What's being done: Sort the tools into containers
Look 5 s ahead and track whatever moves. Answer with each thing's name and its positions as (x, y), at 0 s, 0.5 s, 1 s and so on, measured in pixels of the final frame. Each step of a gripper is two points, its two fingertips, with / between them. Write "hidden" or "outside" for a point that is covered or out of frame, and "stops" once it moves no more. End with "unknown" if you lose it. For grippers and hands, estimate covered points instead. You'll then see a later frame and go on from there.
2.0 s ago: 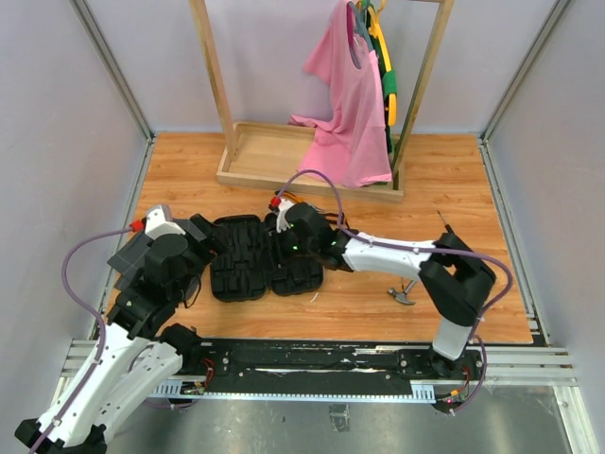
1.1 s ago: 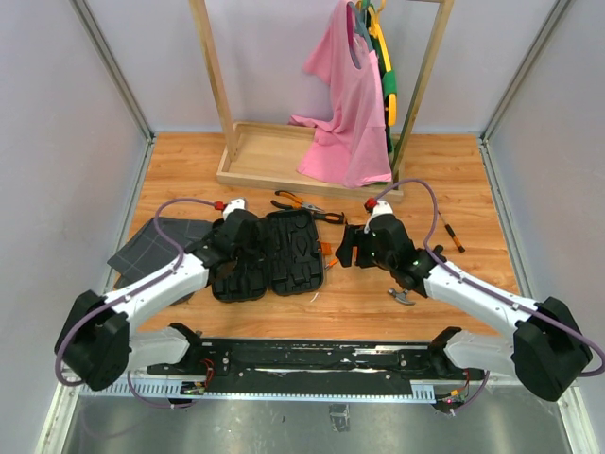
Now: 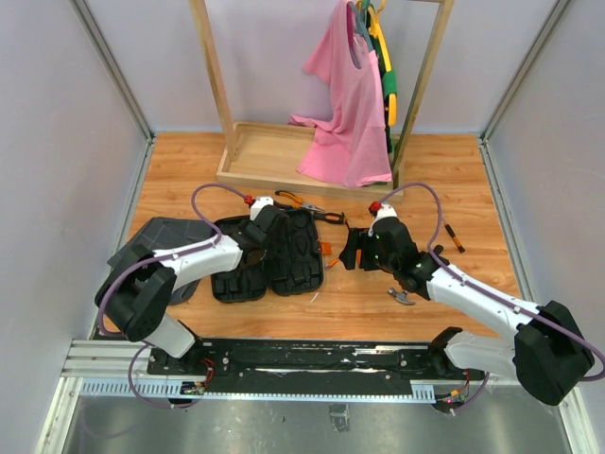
black tool case: (267, 255) (264, 259) (258, 270) (257, 273) (262, 270) (272, 267) (278, 267) (275, 271) stops
orange utility knife: (339, 257) (339, 257) (339, 258) (339, 259) (342, 259) (348, 260) stops
robot's left gripper: (258, 249)/(277, 248) (261, 250)/(270, 249) (255, 262)/(264, 261) (248, 266)/(257, 265) (262, 257)/(271, 257) (280, 257)/(288, 256) (270, 260)/(284, 259) (266, 259)/(287, 258) (255, 242)/(277, 238) (251, 234)/(272, 230) (252, 221)/(273, 215)
robot's right gripper: (342, 255)/(364, 253) (342, 256)/(364, 254) (343, 252)/(366, 250) (345, 254)/(368, 252) (353, 251)/(379, 250) (363, 250)/(392, 253) (364, 251)/(394, 255) (362, 249)/(394, 251) (357, 255)/(389, 247) (361, 255)/(391, 245) (352, 253)/(379, 242)

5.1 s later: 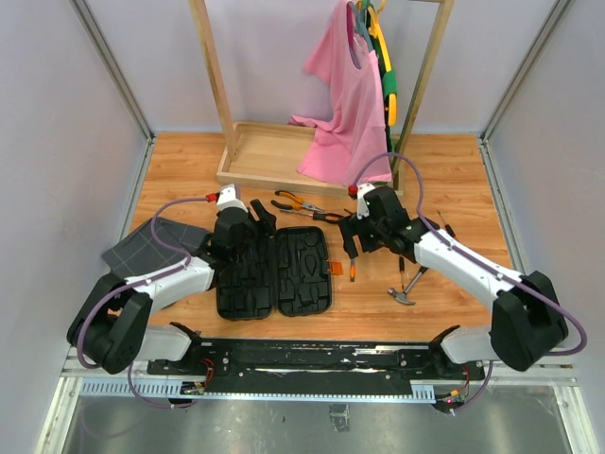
orange-handled pliers: (295, 202) (295, 202) (295, 202) (295, 202) (294, 202) (295, 203) (304, 206) (317, 213) (332, 222) (346, 243) (353, 257)
black-handled screwdriver: (315, 217) (315, 217) (315, 217) (315, 217) (314, 218) (314, 219) (314, 218) (316, 219) (319, 223) (322, 228) (323, 229)
robot's left gripper: (253, 222)/(273, 215) (243, 225)/(263, 215) stops
robot's right gripper: (345, 247)/(370, 236) (314, 212)/(332, 202) (301, 209)/(311, 199) (300, 210)/(308, 202) (301, 212)/(304, 208) (303, 213)/(305, 209) (310, 212)/(312, 208) (318, 216)/(321, 211) (332, 223)/(335, 220) (350, 247)/(354, 244) (358, 263)/(362, 260)

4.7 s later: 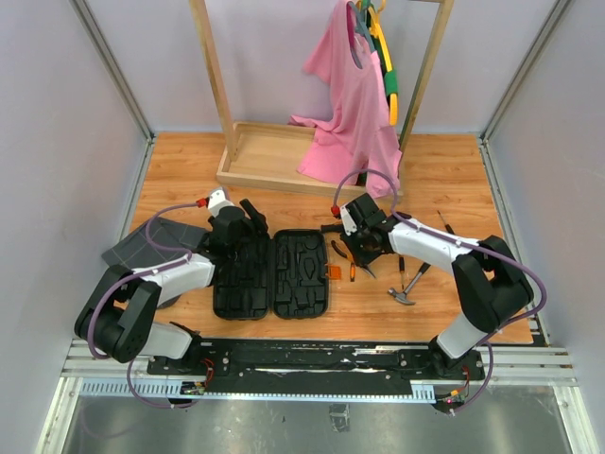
orange-handled pliers: (352, 257) (354, 256) (354, 256) (355, 251) (357, 238) (355, 230) (342, 242) (321, 264) (323, 268) (326, 272) (327, 273)
robot's left gripper: (242, 225)/(262, 215) (243, 225)/(263, 215) (243, 225)/(263, 214) (243, 225)/(263, 215) (249, 215)/(269, 207) (248, 222)/(268, 215) (253, 219)/(273, 213) (261, 221)/(283, 222) (286, 247)/(306, 257) (304, 268)/(317, 280) (311, 272)/(315, 276)
robot's right gripper: (357, 263)/(361, 260) (358, 263)/(365, 259) (358, 265)/(362, 262) (364, 263)/(367, 261) (355, 252)/(359, 249) (354, 239)/(358, 237) (339, 246)/(342, 242) (319, 269)/(319, 264) (329, 279)/(327, 274) (328, 273)/(327, 269) (329, 270)/(327, 266)

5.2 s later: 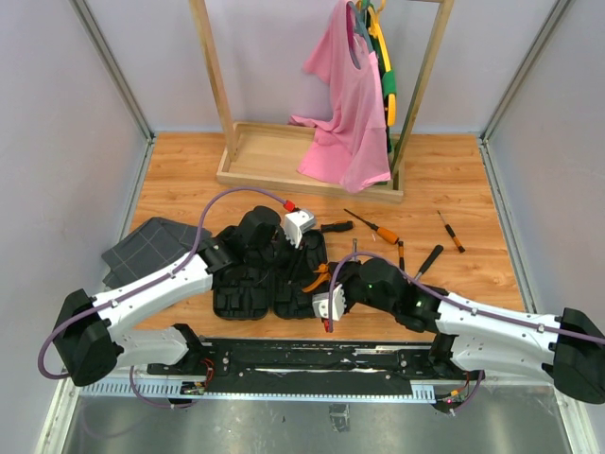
orange-handled pliers: (327, 273) (318, 264) (300, 239) (285, 229) (279, 224) (285, 225) (293, 228) (296, 237) (299, 236) (304, 244) (309, 242)
robot's left gripper: (310, 272)/(314, 276) (301, 260)/(306, 264) (282, 241)/(288, 244) (268, 235)/(274, 237) (261, 227)/(267, 228) (270, 218)/(276, 219) (280, 225)/(285, 225) (284, 232)/(290, 233) (286, 229)/(291, 230) (294, 236)/(299, 237) (299, 234)/(304, 236)
robot's right gripper: (329, 270)/(328, 265) (327, 272)/(329, 251) (331, 258)/(354, 236) (310, 259)/(338, 243) (321, 235)/(350, 230) (324, 221)/(353, 219) (329, 222)/(358, 220) (334, 231)/(363, 229) (332, 227)/(361, 226) (323, 225)/(348, 228) (315, 224)/(335, 234)

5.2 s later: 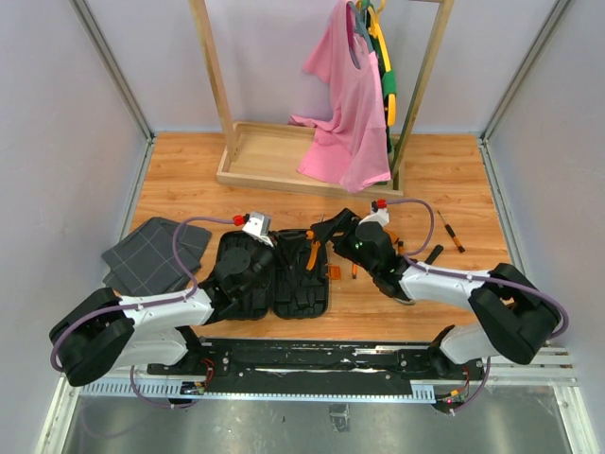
orange-handled pliers: (311, 241) (310, 242) (309, 239) (315, 247) (331, 250) (332, 251) (330, 252) (328, 253) (323, 249) (315, 244) (299, 239)
robot's left gripper: (300, 234)/(305, 236) (301, 235)/(306, 237) (302, 239)/(307, 241) (302, 234)/(314, 240) (318, 237)/(330, 244) (328, 243)/(335, 248) (328, 243)/(336, 249) (330, 245)/(335, 248) (329, 248)/(333, 251) (312, 238)/(317, 240) (295, 234)/(300, 235)
robot's right gripper: (313, 225)/(331, 236) (311, 222)/(317, 229) (312, 217)/(314, 220) (321, 223)/(324, 224) (330, 222)/(335, 222) (327, 227)/(332, 226) (319, 231)/(323, 229) (318, 234)/(322, 232) (327, 228)/(345, 223) (336, 240)/(357, 234) (295, 263)/(315, 245)

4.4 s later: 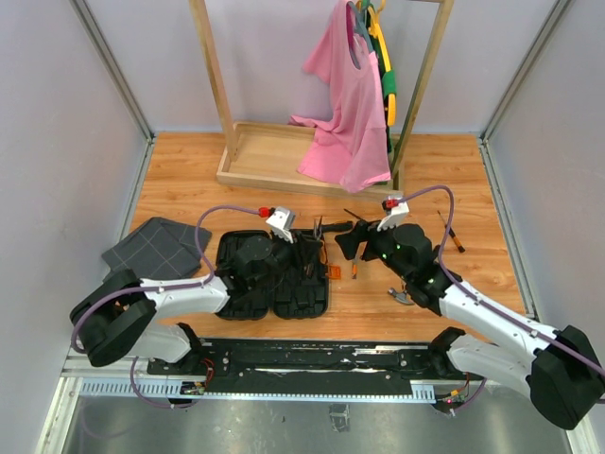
orange-handled pliers: (318, 245) (302, 240) (293, 237) (292, 236) (292, 236) (300, 240) (310, 244) (316, 249) (315, 237) (310, 258) (311, 281)
robot's left gripper: (316, 239)/(322, 241) (296, 234)/(301, 236) (293, 232)/(299, 234) (294, 232)/(299, 234) (294, 232)/(299, 234) (288, 230)/(304, 234) (274, 227)/(300, 230) (257, 227)/(284, 222) (255, 228)/(282, 222) (249, 227)/(274, 218) (250, 230)/(276, 221)
robot's right gripper: (337, 236)/(359, 231) (299, 264)/(319, 247) (285, 258)/(305, 241) (284, 259)/(299, 246) (284, 257)/(297, 247) (288, 256)/(302, 247) (301, 261)/(316, 256) (307, 267)/(324, 265) (308, 253)/(325, 244) (316, 272)/(322, 251) (329, 288)/(321, 267)

